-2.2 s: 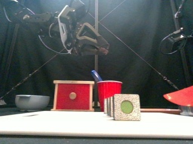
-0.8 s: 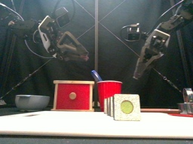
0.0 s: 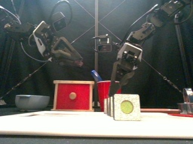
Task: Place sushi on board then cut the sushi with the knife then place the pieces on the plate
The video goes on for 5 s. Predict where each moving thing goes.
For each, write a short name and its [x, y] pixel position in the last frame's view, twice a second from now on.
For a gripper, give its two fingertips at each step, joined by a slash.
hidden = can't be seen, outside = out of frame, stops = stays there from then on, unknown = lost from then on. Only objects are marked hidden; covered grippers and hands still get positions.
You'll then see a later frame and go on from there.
sushi piece with red centre: [112, 106] [113, 106] [119, 104] [132, 99] [140, 105] [141, 106] stops
robot's left gripper: [76, 60]/[74, 52] [75, 61]/[74, 54] [75, 62]/[74, 55] [76, 63]/[75, 56] [77, 62]/[76, 56] [77, 61]/[77, 55] [77, 62]/[77, 55] [77, 62]/[77, 55] [76, 63]/[76, 56] stops
robot's right gripper: [111, 85]/[111, 90] [109, 93]/[108, 96] [118, 87]/[118, 89] [132, 81]/[134, 84] [135, 100]/[139, 101] [128, 83]/[129, 86] [125, 75]/[122, 81] [120, 80]/[116, 86] [119, 86]/[116, 91] [120, 95]/[116, 98] [116, 93]/[114, 96]

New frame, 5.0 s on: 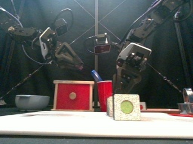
sushi piece with green centre: [116, 106] [129, 106] [142, 105] [152, 105] stops
sushi piece with red centre: [119, 107] [119, 107] [119, 107] [119, 107] [119, 107] [119, 107] [119, 107] [119, 107] hidden [154, 93] [166, 106]
robot's right gripper: [116, 93]/[114, 96] [128, 81]/[126, 85] [145, 81]/[146, 83] [150, 100]/[152, 100] [143, 88]/[145, 90] [132, 71]/[127, 78] [120, 73]/[116, 82] [119, 91]/[115, 97] [133, 85]/[131, 90] [155, 86]/[156, 88] [161, 98]/[164, 99]

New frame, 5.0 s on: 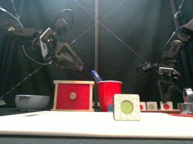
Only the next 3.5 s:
sushi piece with green centre: [127, 107] [127, 107] [127, 107] [127, 107] [130, 106] [140, 105] [152, 104] [164, 103]
robot's right gripper: [161, 97]/[164, 99] [145, 77]/[146, 83] [133, 54]/[129, 69] [127, 71]/[122, 85] [123, 87]/[119, 96] [139, 80]/[136, 85] [150, 83]/[152, 84] [160, 99]/[163, 99]

